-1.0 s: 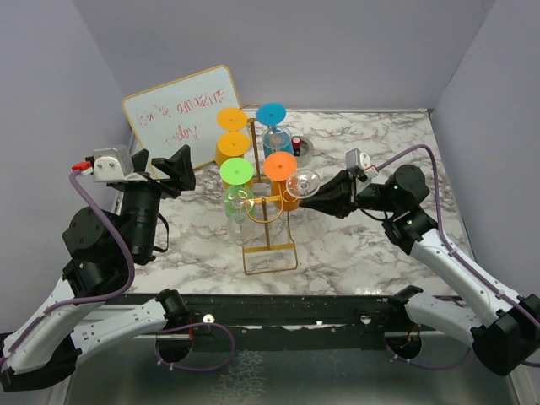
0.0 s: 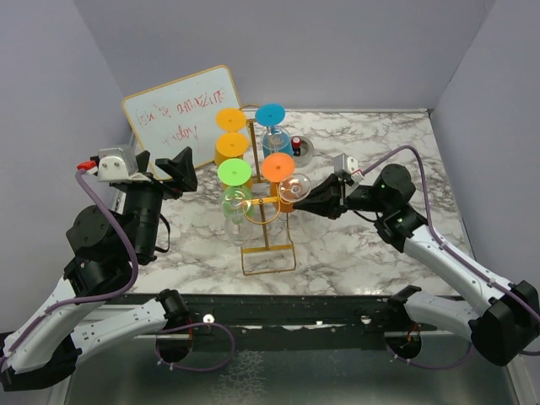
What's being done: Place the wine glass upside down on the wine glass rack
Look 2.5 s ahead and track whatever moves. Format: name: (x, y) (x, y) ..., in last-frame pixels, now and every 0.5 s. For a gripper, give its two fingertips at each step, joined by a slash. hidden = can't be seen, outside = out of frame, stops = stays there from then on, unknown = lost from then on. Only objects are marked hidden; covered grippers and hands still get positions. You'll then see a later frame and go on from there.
clear wine glass: (300, 208) (296, 212) (285, 212) stops
robot's left gripper: (153, 150)/(190, 148) (153, 150)/(191, 148) (155, 152)/(194, 150) (147, 159)/(189, 157) (102, 189)/(139, 178) (105, 193)/(143, 188)
robot's right gripper: (293, 203)/(293, 202) (292, 208)/(292, 207) (287, 214)/(287, 199) (296, 216)/(303, 184) (353, 179)/(382, 180) (406, 189)/(438, 203)

